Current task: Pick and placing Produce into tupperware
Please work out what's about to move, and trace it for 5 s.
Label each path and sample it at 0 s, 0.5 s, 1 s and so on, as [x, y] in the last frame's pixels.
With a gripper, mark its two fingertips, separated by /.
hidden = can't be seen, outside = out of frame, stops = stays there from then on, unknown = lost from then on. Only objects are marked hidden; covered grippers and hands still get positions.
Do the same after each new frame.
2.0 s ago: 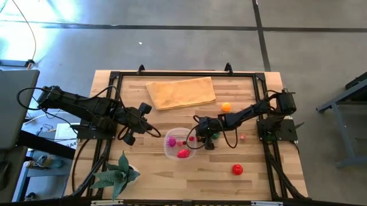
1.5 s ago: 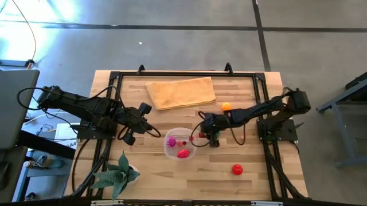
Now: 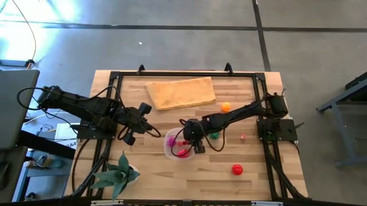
robot's right gripper: [189, 144]/[188, 140] [189, 145]/[188, 140] [189, 145]/[188, 139] [189, 143]/[187, 136] [209, 132]/[208, 124] [222, 132]/[221, 125] [220, 136]/[219, 126] [220, 139]/[217, 129] [217, 140]/[214, 131] [215, 141]/[212, 131] [213, 140]/[210, 131]

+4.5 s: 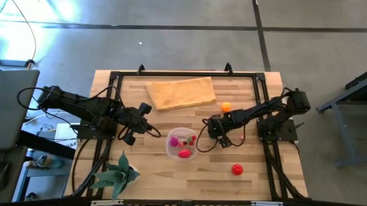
robot's right gripper: [215, 141]/[212, 131] [213, 140]/[210, 131] [213, 140]/[211, 132] [205, 136]/[203, 128] [185, 137]/[183, 128] [185, 141]/[183, 134] [182, 141]/[181, 133] [182, 142]/[181, 135] [182, 140]/[181, 131] [184, 141]/[183, 131] [198, 131]/[198, 121]

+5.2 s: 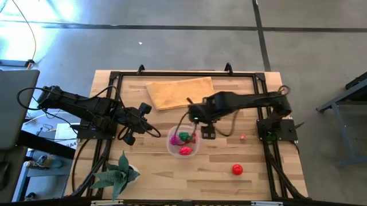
red toy tomato: [237, 169] [237, 169] [237, 169] [237, 169] [237, 169] [237, 169] [237, 169] [236, 170] [237, 170] [227, 165] [211, 156]
robot's right gripper: [204, 129]/[204, 118] [228, 132]/[231, 120] [239, 164]/[243, 152] [251, 172]/[256, 163] [240, 170]/[244, 162] [237, 173]/[241, 164] [235, 177]/[239, 168] [233, 177]/[238, 168] [234, 176]/[237, 168] [229, 177]/[232, 169] [210, 161]/[211, 151]

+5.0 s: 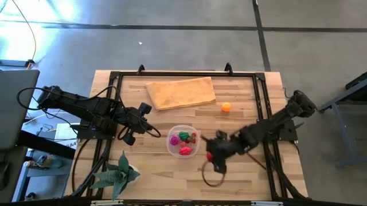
red toy tomato: [211, 156] [192, 135] [186, 137] stops
robot's right gripper: [210, 161]/[211, 151] [189, 134]/[191, 126] [184, 146]/[186, 137] [185, 144]/[186, 136] [186, 145]/[187, 136] [186, 142]/[187, 131] [188, 144]/[188, 133] [207, 125]/[209, 113] [227, 113]/[235, 104] [226, 107]/[235, 102] [224, 108]/[232, 104]

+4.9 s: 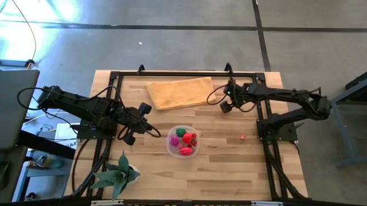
toy orange: hidden hidden [226, 107] [226, 107] [226, 107] [226, 107] [220, 111] [206, 120] [192, 129] [184, 135] [182, 139]
robot's right gripper: [225, 108]/[233, 103] [222, 109]/[231, 106] [222, 113]/[230, 109] [219, 108]/[227, 104] [222, 111]/[229, 107] [221, 110]/[228, 107] [219, 112]/[225, 108] [201, 102]/[206, 96] [189, 124]/[192, 116] [178, 148]/[180, 139] [179, 145]/[181, 136]

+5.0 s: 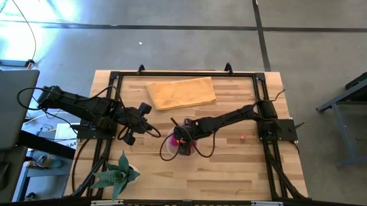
robot's right gripper: [179, 145]/[181, 136] [181, 145]/[182, 137] [181, 145]/[183, 135] [179, 144]/[181, 133] [205, 129]/[209, 118] [237, 130]/[246, 124] [240, 137]/[250, 135] [239, 138]/[249, 137] stops

